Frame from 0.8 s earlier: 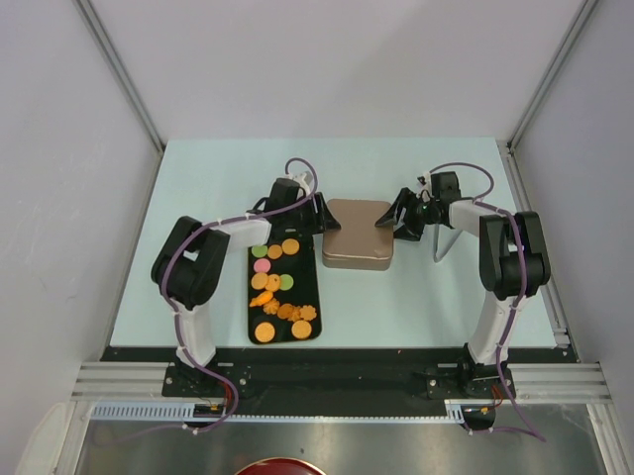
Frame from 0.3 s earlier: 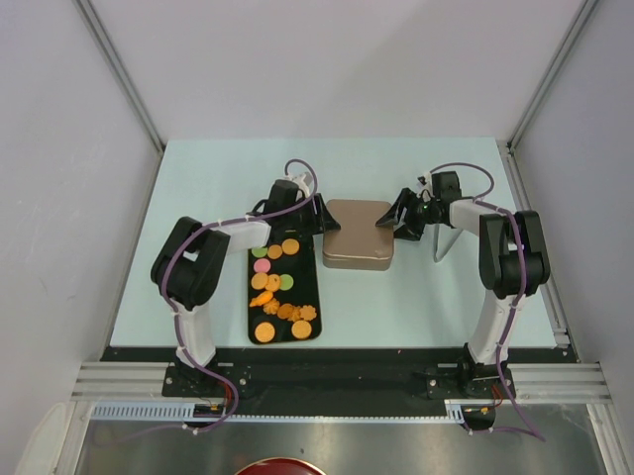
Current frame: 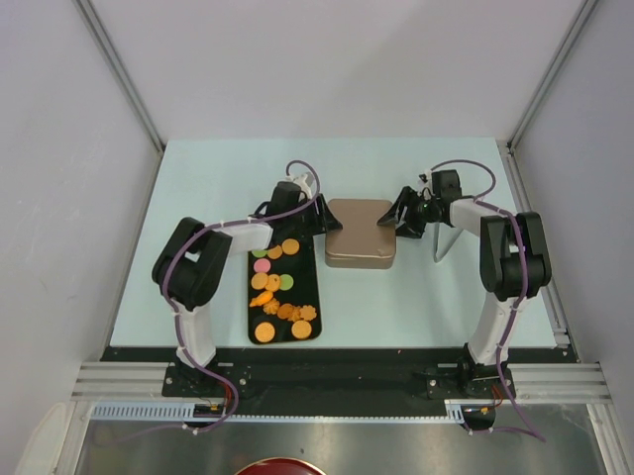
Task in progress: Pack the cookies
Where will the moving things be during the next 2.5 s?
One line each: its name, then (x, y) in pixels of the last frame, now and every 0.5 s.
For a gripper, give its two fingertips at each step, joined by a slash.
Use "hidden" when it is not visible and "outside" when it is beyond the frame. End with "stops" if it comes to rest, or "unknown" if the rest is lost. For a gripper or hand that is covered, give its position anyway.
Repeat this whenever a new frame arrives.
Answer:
robot's left gripper: (329, 236)/(341, 233) (335, 227)/(348, 224) (331, 237)/(348, 233) (329, 254)/(348, 251) (339, 253)/(344, 251) (304, 244)/(331, 240)

